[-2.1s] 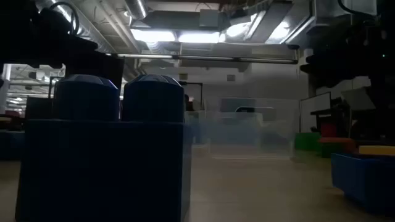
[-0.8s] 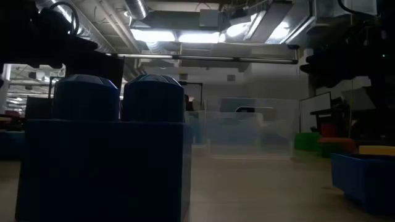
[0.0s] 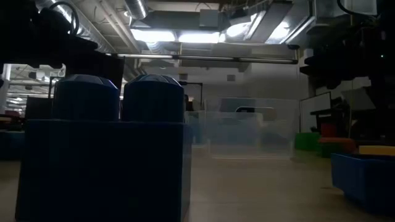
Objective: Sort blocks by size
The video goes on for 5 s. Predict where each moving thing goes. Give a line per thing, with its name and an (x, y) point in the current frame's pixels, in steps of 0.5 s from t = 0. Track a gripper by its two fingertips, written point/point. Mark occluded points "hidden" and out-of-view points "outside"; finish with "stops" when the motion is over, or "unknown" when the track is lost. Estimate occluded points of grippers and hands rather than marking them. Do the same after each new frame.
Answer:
green block: (310, 138) (310, 138) (310, 138) (310, 138) (310, 138) (310, 138) (310, 138) (310, 138) (309, 134) (293, 119) (253, 101)
robot's right gripper: (303, 66)/(299, 74) (297, 64)/(300, 71) (292, 85)/(301, 84) (297, 118)/(305, 115) (304, 134)/(313, 130) (309, 142)/(316, 137) (310, 141)/(314, 138) (312, 140)/(314, 138) (312, 138)/(312, 138) (293, 116)/(293, 116) (247, 95)/(247, 95)

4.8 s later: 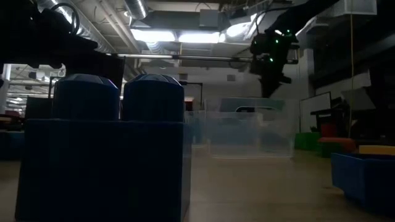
green block: (270, 105) (237, 99) (238, 112) (237, 131) hidden hidden hidden hidden hidden hidden hidden
robot's left gripper: (106, 58)/(97, 47) (106, 58)/(97, 47) (106, 59)/(97, 47) (106, 59)/(97, 47) (109, 68)/(109, 58) (100, 72)/(106, 67) (84, 105)/(94, 104) (85, 115)/(96, 115) (87, 124)/(98, 125) (89, 130)/(100, 132) (91, 131)/(97, 132)
robot's right gripper: (261, 101)/(261, 101) (232, 99)/(232, 99) (221, 107)/(221, 107) (219, 105)/(219, 105) (221, 105)/(223, 105) (228, 81)/(230, 82) (242, 60)/(243, 63) (257, 57)/(256, 62) (279, 73)/(278, 79) (297, 90)/(296, 95) (297, 96)/(296, 103)

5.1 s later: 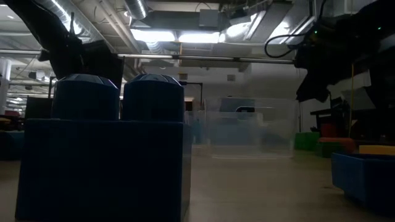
green block: (306, 141) (306, 141) (306, 141) (306, 141) (298, 141) (280, 140) stops
robot's left gripper: (93, 128)/(99, 129) (122, 85)/(127, 84) (145, 96)/(151, 94) (150, 105)/(157, 102) (152, 103)/(159, 99) stops
robot's right gripper: (295, 95)/(294, 102) (292, 105)/(293, 108) (290, 111)/(294, 113) (297, 131)/(303, 132) (298, 140)/(305, 141) (294, 148)/(298, 148) (299, 147)/(302, 147) (305, 145)/(308, 144) (311, 147)/(314, 147) (312, 147)/(314, 147) (307, 146)/(314, 144)

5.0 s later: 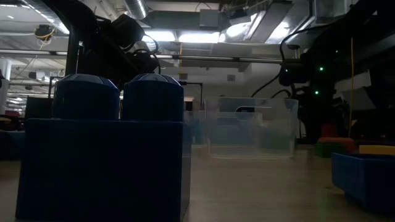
green block: (276, 140) (276, 140) (276, 140) (276, 140) (276, 140) (276, 140) (276, 140) (275, 140) (275, 140) (272, 135) (264, 115)
robot's right gripper: (309, 146)/(315, 144) (296, 144)/(302, 142) (282, 141)/(289, 140) (282, 146)/(286, 144) (283, 130)/(288, 129) (276, 129)/(285, 133) (270, 131)/(280, 137) (265, 139)/(275, 145) (264, 140)/(270, 144) (256, 129)/(257, 130) (249, 96)/(250, 97)

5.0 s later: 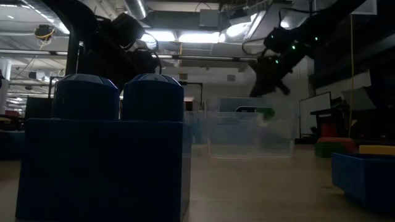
green block: (264, 115) (235, 90) (231, 107) (233, 128) hidden hidden hidden hidden hidden hidden hidden
robot's left gripper: (155, 100)/(161, 97) (165, 86)/(171, 83) (171, 65)/(175, 62) (131, 67)/(129, 61) (84, 94)/(76, 90) (69, 121)/(55, 123) (70, 120)/(59, 124) (63, 127)/(49, 133) (81, 127)/(71, 137) (86, 129)/(78, 139) (86, 132)/(82, 137)
robot's right gripper: (249, 96)/(250, 97) (226, 80)/(226, 81) (218, 98)/(219, 98) (216, 97)/(220, 97) (216, 92)/(220, 92) stops

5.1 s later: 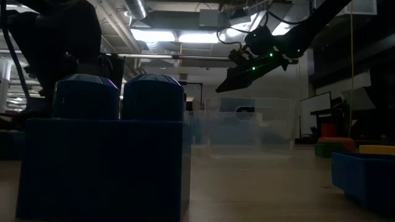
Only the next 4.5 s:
yellow block: hidden hidden (122, 66) (179, 70) (212, 91) (215, 100) (214, 97) (218, 128) (220, 142) (220, 142)
robot's left gripper: (88, 131)/(86, 135) (92, 114)/(92, 115) (125, 70)/(125, 70) (195, 57)/(195, 57) (218, 90)/(218, 90) (214, 93)/(220, 96) (208, 88)/(213, 89) (205, 74)/(209, 73) (152, 75)/(154, 73) (115, 81)/(127, 78)
robot's right gripper: (216, 90)/(220, 90) (242, 67)/(244, 68) (276, 57)/(278, 61) (294, 72)/(295, 76) (305, 76)/(306, 81) (307, 77)/(308, 81) (306, 77)/(307, 81) (294, 72)/(296, 77) stops

